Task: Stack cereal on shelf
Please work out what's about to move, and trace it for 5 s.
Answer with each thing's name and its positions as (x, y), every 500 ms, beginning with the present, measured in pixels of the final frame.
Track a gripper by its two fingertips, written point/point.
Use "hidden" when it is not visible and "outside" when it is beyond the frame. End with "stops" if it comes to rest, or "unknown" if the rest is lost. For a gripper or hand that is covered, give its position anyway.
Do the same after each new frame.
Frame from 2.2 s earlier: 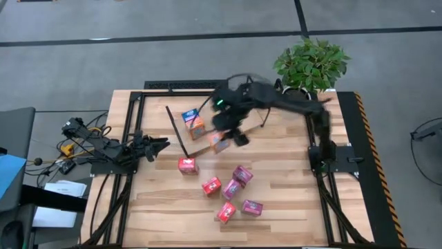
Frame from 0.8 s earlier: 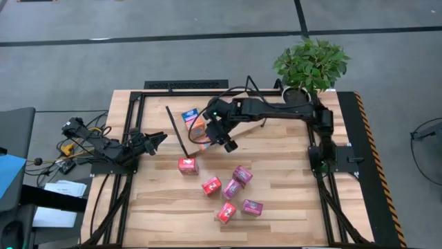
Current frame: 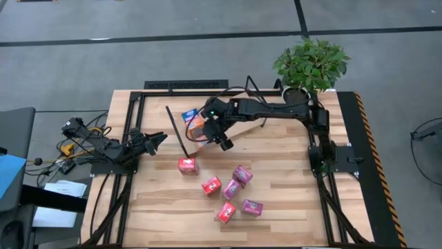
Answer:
right gripper: (203, 136)/(209, 143) (202, 134)/(209, 142) (201, 133)/(207, 141) (200, 134)/(207, 142) (200, 133)/(208, 144) (201, 130)/(210, 142) (203, 127)/(211, 138) (208, 123)/(216, 133) (213, 122)/(220, 131) (212, 128)/(216, 132) (211, 131)/(214, 134)

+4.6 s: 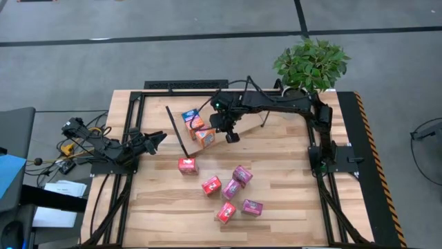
right gripper: (212, 129)/(215, 132) (211, 131)/(213, 134) (211, 132)/(213, 135) (207, 140)/(209, 143) (204, 140)/(207, 143) (203, 140)/(206, 143) (204, 136)/(206, 139) (216, 123)/(218, 126) (215, 127)/(217, 130) (211, 130)/(213, 133) (223, 130)/(225, 133)

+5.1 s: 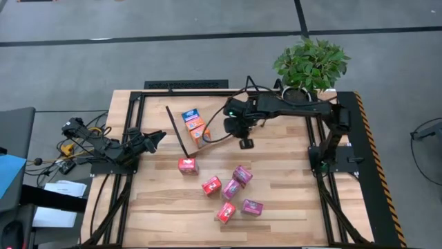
purple cereal box: (242, 176) (242, 176) (242, 176) (242, 176) (242, 176) (242, 176) (242, 176) (242, 176) (242, 176) (241, 179) (256, 172)
left gripper: (166, 133)/(162, 130) (169, 139)/(165, 135) (170, 141)/(166, 137) stops
right gripper: (227, 129)/(228, 133) (247, 133)/(248, 145) (247, 161)/(244, 176) (245, 166)/(242, 184) (243, 168)/(242, 186) (241, 165)/(242, 182) (240, 165)/(242, 181) (240, 166)/(243, 182) (240, 169)/(243, 183) (238, 173)/(242, 183) (252, 167)/(258, 177)

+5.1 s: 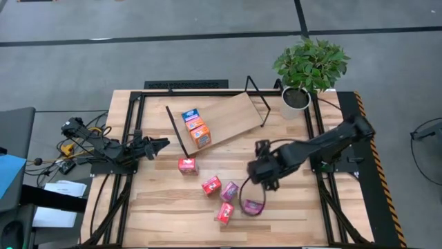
purple cereal box: (260, 170) (260, 165) (262, 168) (267, 175) (269, 178) (268, 178) (276, 190) (277, 195) (276, 195) (278, 196) (280, 197)
right gripper: (256, 165)/(262, 176) (262, 160)/(268, 170) (266, 165)/(271, 174) (273, 174)/(276, 183) (280, 175)/(278, 181) (281, 178)/(281, 182) (288, 187)/(287, 191) (287, 189)/(287, 192) (285, 197)/(285, 199) (286, 201)/(286, 203) (287, 203)/(287, 206)

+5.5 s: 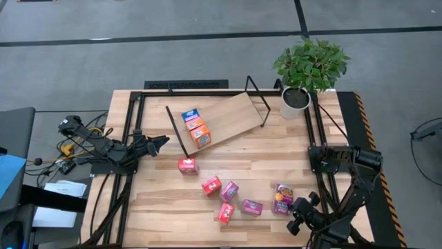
purple cereal box: (282, 199) (280, 197) (279, 196) (277, 196) (276, 196) (275, 196) (271, 199) (262, 187) (263, 182) (267, 185) (267, 186)
right gripper: (288, 205)/(288, 208) (279, 190)/(280, 197) (276, 188)/(277, 197) (274, 190)/(275, 200) (272, 191)/(273, 202) (270, 193)/(271, 205) (264, 194)/(267, 205) (256, 180)/(260, 190) (267, 181)/(269, 186) (275, 187)/(276, 190) (275, 191)/(275, 193)

